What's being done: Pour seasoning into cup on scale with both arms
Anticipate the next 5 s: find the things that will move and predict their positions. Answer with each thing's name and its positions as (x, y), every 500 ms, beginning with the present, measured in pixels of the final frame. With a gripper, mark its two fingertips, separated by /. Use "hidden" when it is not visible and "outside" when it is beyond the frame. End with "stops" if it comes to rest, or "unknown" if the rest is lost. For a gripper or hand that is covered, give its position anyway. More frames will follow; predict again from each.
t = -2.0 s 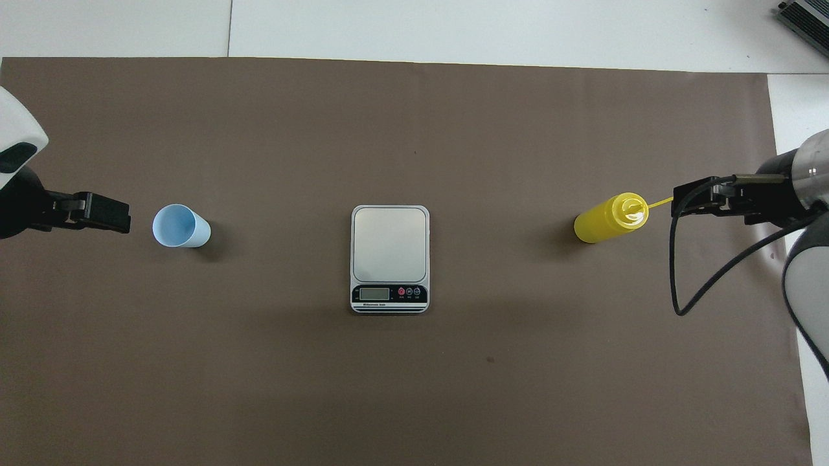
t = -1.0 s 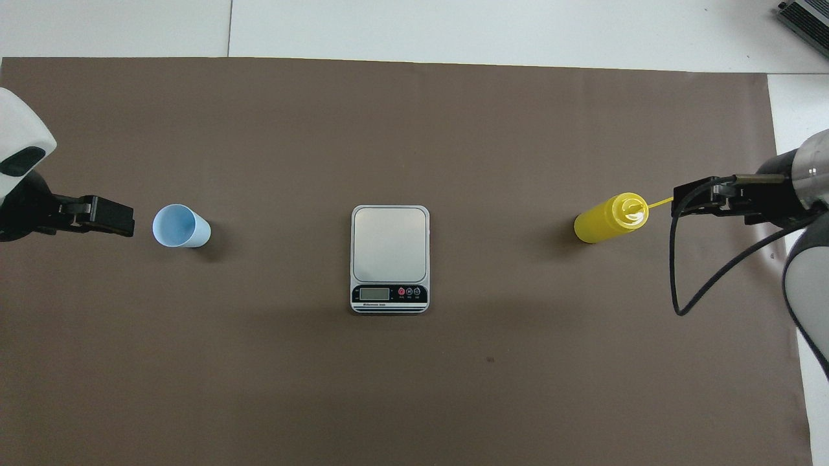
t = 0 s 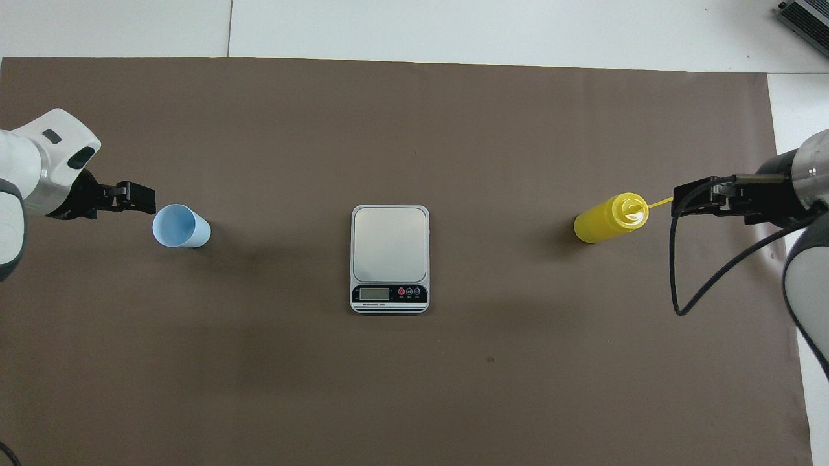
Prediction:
light blue cup: (181, 227) (181, 227) (181, 227) (181, 227) (179, 229) (191, 217) (257, 216) (345, 223) (384, 233) stops
robot's left gripper: (147, 205)/(91, 210) (164, 226)/(113, 233) (177, 237)/(129, 244) (178, 235)/(144, 241) (162, 232)/(161, 232) (158, 222)/(156, 222) (240, 221)/(238, 222) (334, 229)/(332, 230) (369, 240)/(367, 240) (369, 240)/(367, 240) (378, 239)/(362, 243)

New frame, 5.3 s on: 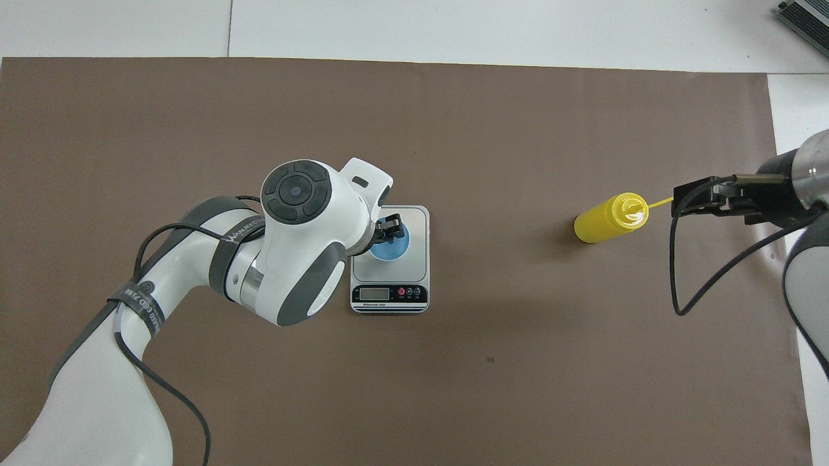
yellow squeeze bottle: (610, 217) (610, 217) (610, 217) (610, 217) (610, 217) (610, 217) (610, 217) (610, 217) (610, 217) (601, 213) (581, 196)
robot's left gripper: (387, 235)/(352, 245) (360, 214)/(309, 228) (281, 217)/(221, 223) (201, 220)/(136, 225) (165, 221)/(98, 226) (139, 223)/(67, 224) (102, 221)/(26, 219) (118, 230)/(44, 227) (116, 230)/(44, 228) (115, 231)/(41, 228) (111, 232)/(37, 229)
robot's right gripper: (747, 214)/(678, 208) (747, 214)/(678, 208) (747, 214)/(678, 208) (754, 215)/(685, 208) (741, 209)/(688, 225) (713, 221)/(680, 250) (675, 218)/(654, 254) (639, 215)/(622, 253) (610, 204)/(593, 240) (598, 194)/(585, 223) (576, 179)/(566, 200)

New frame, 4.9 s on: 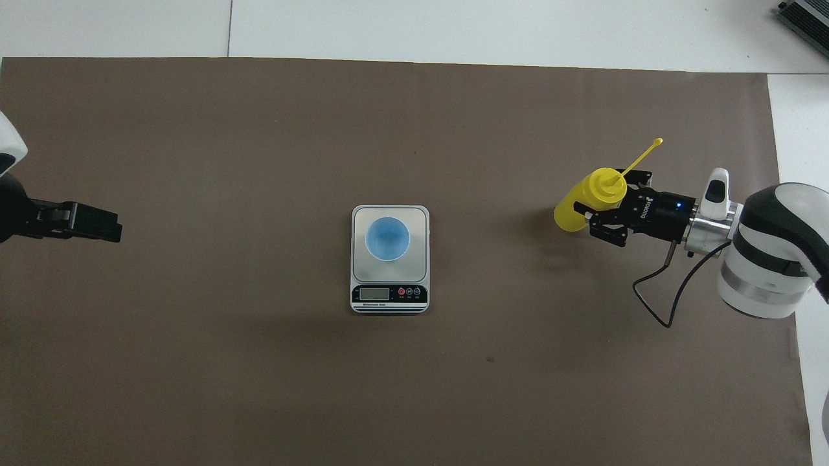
yellow squeeze bottle: (589, 199) (548, 181) (496, 176) (476, 176) (475, 178) (470, 183) (465, 189) (461, 195) (457, 199) (459, 195) (469, 177)
robot's right gripper: (582, 182)/(572, 204) (539, 168)/(526, 191) (481, 168)/(467, 190) (469, 161)/(459, 186) (460, 163)/(460, 190) (449, 175)/(457, 199) (447, 177)/(457, 200) (432, 183)/(444, 203) (438, 185)/(450, 203) (438, 184)/(450, 202) (454, 157)/(464, 178)

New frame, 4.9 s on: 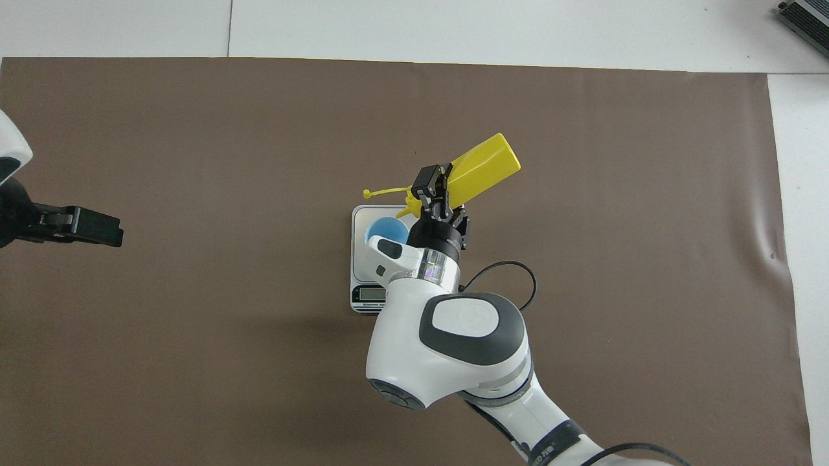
yellow squeeze bottle: (466, 176) (481, 180) (506, 186) (539, 184) (574, 178) (609, 190) (616, 214) (606, 229) (600, 237) stops
robot's right gripper: (446, 162)/(457, 182) (465, 163)/(469, 187) (494, 167)/(491, 193) (530, 164)/(522, 192) (569, 163)/(559, 190) (600, 175)/(590, 199) (606, 199)/(596, 223) (597, 214)/(587, 236) (594, 219)/(581, 244) (608, 212)/(586, 253) (631, 233)/(615, 276)

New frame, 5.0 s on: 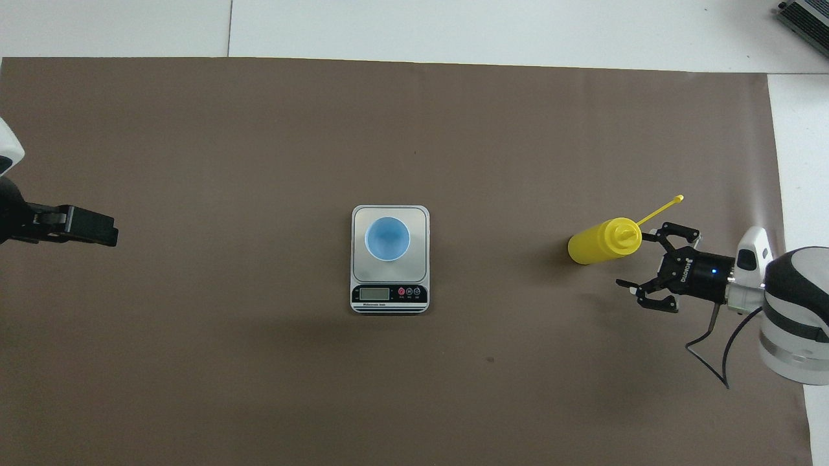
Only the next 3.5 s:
robot's right gripper: (633, 234)/(618, 278) (675, 229)/(661, 274) (698, 231)/(675, 276) (694, 236)/(655, 270) (694, 227)/(638, 245) (724, 206)/(658, 213) (727, 222)/(661, 230) (727, 224)/(661, 231)

